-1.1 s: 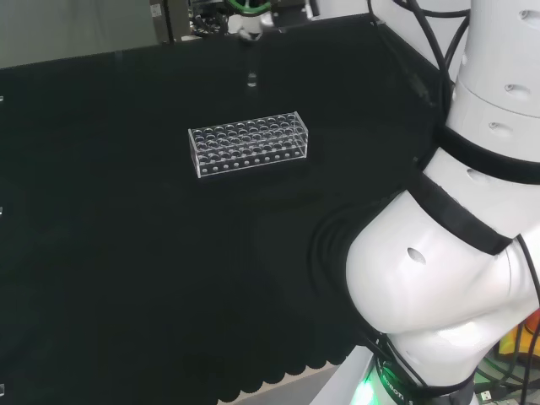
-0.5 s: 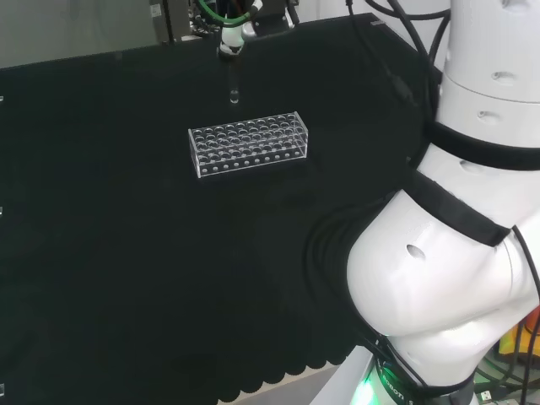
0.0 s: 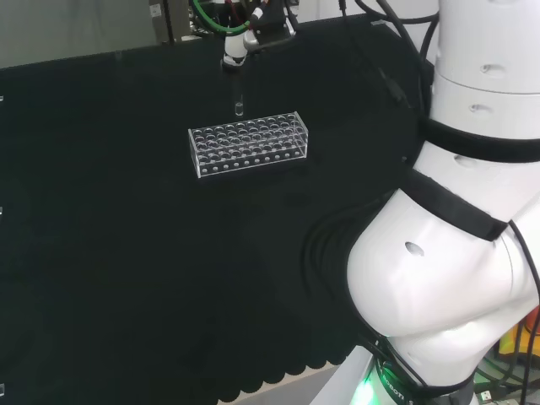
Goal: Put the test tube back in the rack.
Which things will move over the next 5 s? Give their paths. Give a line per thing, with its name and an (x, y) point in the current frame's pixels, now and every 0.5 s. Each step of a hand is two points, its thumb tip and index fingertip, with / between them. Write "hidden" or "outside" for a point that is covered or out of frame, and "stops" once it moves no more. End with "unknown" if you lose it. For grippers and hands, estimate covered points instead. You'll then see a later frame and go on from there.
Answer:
clear glass test tube: (237, 86) (240, 95) (242, 100) (244, 105) (244, 105) (244, 104) (244, 105) (244, 109) (244, 113) (243, 116) (243, 122)
robot hand: (232, 71)/(240, 63) (234, 80)/(242, 73) (237, 86)/(245, 78) (239, 90)/(247, 82) (239, 90)/(247, 81) (239, 89)/(248, 81) (240, 90)/(248, 82) (239, 94)/(247, 87) (239, 99)/(247, 90) (236, 102)/(246, 94) (235, 109)/(246, 100)

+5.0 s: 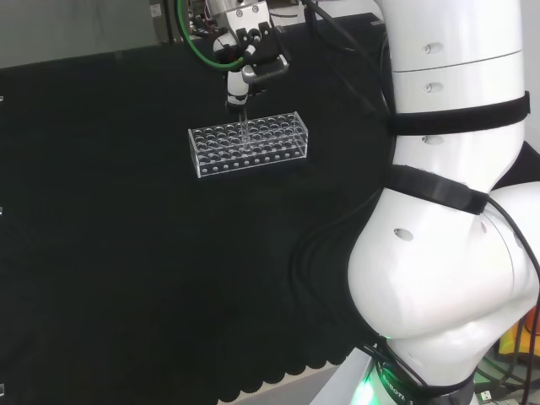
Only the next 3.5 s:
clear glass test tube: (243, 122) (243, 125) (244, 128) (245, 134) (245, 136) (240, 136) (235, 137) (235, 137)
robot hand: (235, 109)/(246, 100) (235, 113)/(246, 103) (235, 118)/(248, 107) (236, 124)/(251, 112) (236, 132)/(254, 117) (232, 129)/(253, 114) (229, 126)/(252, 111) (226, 99)/(256, 87)

